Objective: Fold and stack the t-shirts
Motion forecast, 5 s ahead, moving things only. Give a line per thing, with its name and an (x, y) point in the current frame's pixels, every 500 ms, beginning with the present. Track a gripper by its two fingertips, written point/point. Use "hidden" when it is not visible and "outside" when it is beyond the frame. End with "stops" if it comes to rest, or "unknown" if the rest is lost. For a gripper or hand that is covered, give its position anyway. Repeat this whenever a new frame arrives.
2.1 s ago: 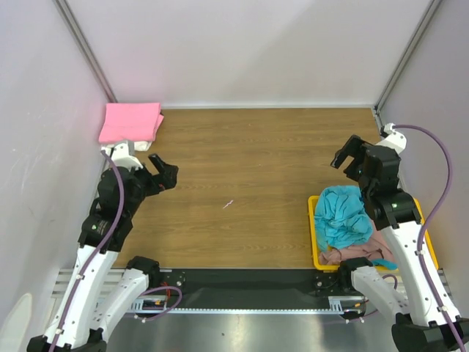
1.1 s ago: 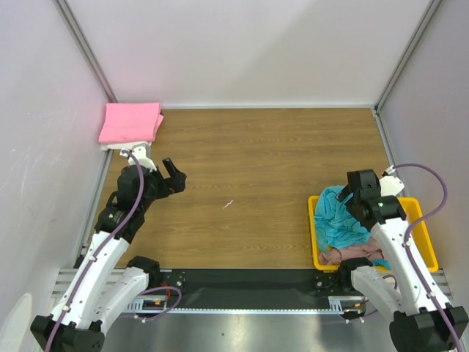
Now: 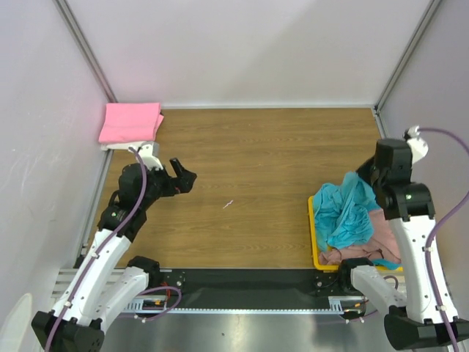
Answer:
turquoise t-shirt: (344, 211) (336, 189) (306, 167) (286, 160) (266, 150) (235, 141) (209, 142) (232, 185) (241, 198) (244, 203) (244, 203)
robot's left gripper: (172, 177)/(195, 174) (225, 170)/(243, 178) (260, 152)/(277, 167) (272, 149)/(288, 155) (265, 139)/(265, 139) (177, 99)/(177, 99) (182, 123)/(182, 123) (222, 202)/(222, 202) (189, 198)/(212, 201) (168, 209)/(190, 198) (163, 214)/(183, 200)
robot's right gripper: (365, 167)/(365, 167) (338, 108)/(338, 108) (286, 73)/(286, 73) (265, 69)/(265, 69) (270, 67)/(270, 67) (254, 63)/(254, 63) (259, 93)/(259, 93) (283, 157)/(283, 157) (284, 164)/(308, 167) (257, 171)/(278, 171) (242, 176)/(259, 174)

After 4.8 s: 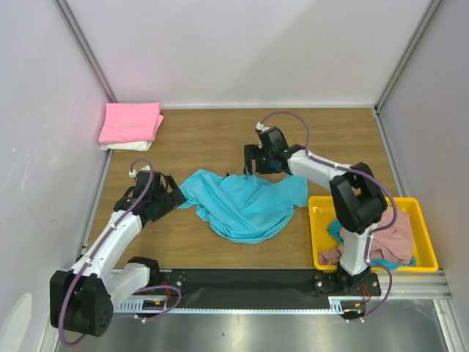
turquoise t-shirt: (244, 203) (244, 203) (245, 203) (251, 204) (261, 202) (261, 202) (261, 202) (261, 202) (262, 200) (261, 186) (268, 179)
robot's left gripper: (164, 212)/(184, 199) (161, 212)/(181, 198) (161, 211)/(180, 197) (163, 210)/(182, 195) (173, 197)/(189, 185) (182, 182)/(195, 173) (189, 178)/(201, 170) (197, 175)/(206, 170) (200, 162)/(200, 162) (210, 119)/(210, 119) (260, 120)/(264, 120)
robot's right gripper: (245, 173)/(264, 171) (247, 178)/(257, 177) (266, 179)/(266, 179) (298, 194)/(298, 194) (294, 179)/(305, 181) (260, 164)/(273, 165) (256, 161)/(268, 165) (256, 168)/(267, 171) (260, 170)/(260, 170) (283, 144)/(283, 144) (315, 163)/(315, 163)

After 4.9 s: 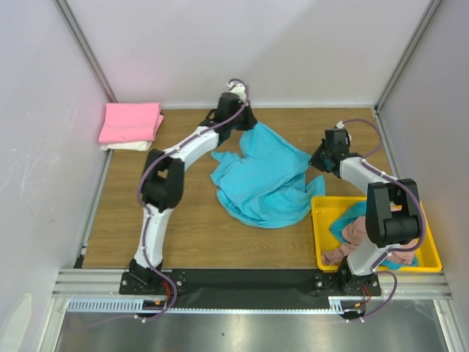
turquoise t-shirt: (267, 179) (273, 181) (273, 181) (273, 181) (273, 181) (274, 180) (279, 178) stops
robot's left gripper: (254, 121)/(255, 121) (244, 126)/(263, 126) (207, 160)/(226, 157) (210, 165)/(228, 162) (212, 168)/(230, 165) (214, 167)/(233, 164) (223, 157)/(240, 153) (238, 135)/(253, 133) (244, 139)/(258, 135) (247, 138)/(257, 132) (252, 138)/(252, 138)
robot's right gripper: (311, 162)/(311, 162) (314, 159)/(325, 166) (301, 129)/(317, 136) (283, 136)/(297, 137) (282, 148)/(292, 147) (299, 149)/(299, 149) (310, 149)/(310, 149) (306, 152)/(306, 152) stops

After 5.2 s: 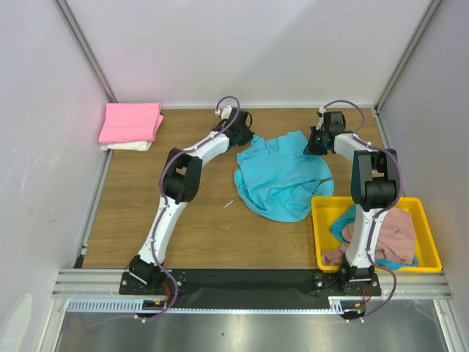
turquoise t-shirt: (282, 177) (279, 177) (271, 177) (253, 161) (246, 145) (245, 152) (230, 199) (226, 210) (238, 197) (236, 183) (235, 175)
robot's left gripper: (251, 138)/(251, 138) (217, 134)/(217, 134) (182, 149)/(182, 149) (151, 133)/(151, 133) (124, 114)/(124, 114) (64, 124)/(64, 124) (29, 153)/(29, 153) (112, 148)/(112, 148) (149, 138)/(149, 138) (150, 124)/(150, 124) (148, 118)/(148, 118)
robot's right gripper: (305, 152)/(305, 152) (311, 144)/(311, 144) (316, 140)/(316, 140) (331, 109)/(331, 109) (351, 86)/(351, 86) (382, 94)/(382, 94) (399, 121)/(399, 121) (342, 142)/(342, 142) (314, 136)/(314, 136) (306, 117)/(306, 117) (302, 111)/(302, 111)

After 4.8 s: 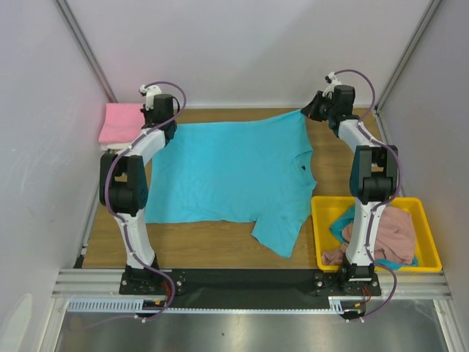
turquoise t-shirt: (234, 175) (235, 175) (236, 176) (237, 181) (237, 186) (237, 189) stops
robot's left gripper: (148, 123)/(148, 123) (152, 124)/(152, 124) (148, 127)/(148, 127) (146, 133)/(146, 133) (146, 145)/(146, 145) (147, 153)/(147, 153) (146, 160)/(149, 159) (133, 152)/(154, 147) (171, 150)/(189, 145) (204, 142)/(220, 139) (214, 142)/(229, 139)
robot's right gripper: (303, 111)/(303, 111) (302, 114)/(302, 114) (305, 113)/(305, 113) (307, 120)/(307, 120) (307, 136)/(307, 136) (307, 149)/(307, 149) (306, 153)/(308, 154) (300, 149)/(316, 152) (284, 136)/(300, 141) (277, 142)/(293, 146) (281, 144)/(292, 147)

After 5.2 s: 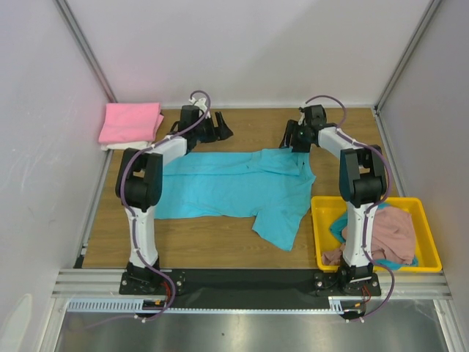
robot's left gripper: (217, 136)/(232, 134) (237, 138)/(251, 136) (249, 146)/(263, 143) (251, 151)/(264, 147) (252, 151)/(265, 147) (249, 153)/(263, 149) (247, 153)/(260, 149) (246, 151)/(259, 148) (244, 143)/(259, 141) (239, 140)/(257, 139) (238, 139)/(256, 138)
robot's right gripper: (281, 147)/(293, 150) (284, 150)/(293, 153) (288, 150)/(288, 150) (285, 146)/(285, 146) (282, 146)/(292, 149) (291, 146)/(303, 152) (297, 145)/(309, 152) (283, 136)/(295, 140) (284, 141)/(296, 144) (285, 147)/(294, 149) (288, 147)/(294, 149)

